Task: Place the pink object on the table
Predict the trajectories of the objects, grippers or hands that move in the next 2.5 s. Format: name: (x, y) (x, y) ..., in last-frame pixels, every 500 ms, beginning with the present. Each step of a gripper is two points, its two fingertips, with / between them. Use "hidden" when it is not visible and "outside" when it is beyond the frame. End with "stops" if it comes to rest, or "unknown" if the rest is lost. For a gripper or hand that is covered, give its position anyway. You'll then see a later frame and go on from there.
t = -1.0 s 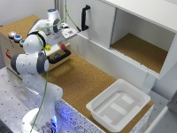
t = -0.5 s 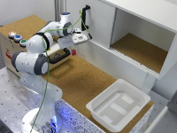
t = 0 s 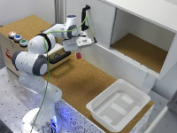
pink cube: (79, 56) (89, 62) (97, 70) (97, 75) (99, 81) (102, 85)
gripper: (81, 52)/(77, 53) (91, 59)/(87, 59) (100, 66)/(96, 66) (100, 73)/(96, 72) (102, 79)/(99, 78) (106, 84)/(102, 82)

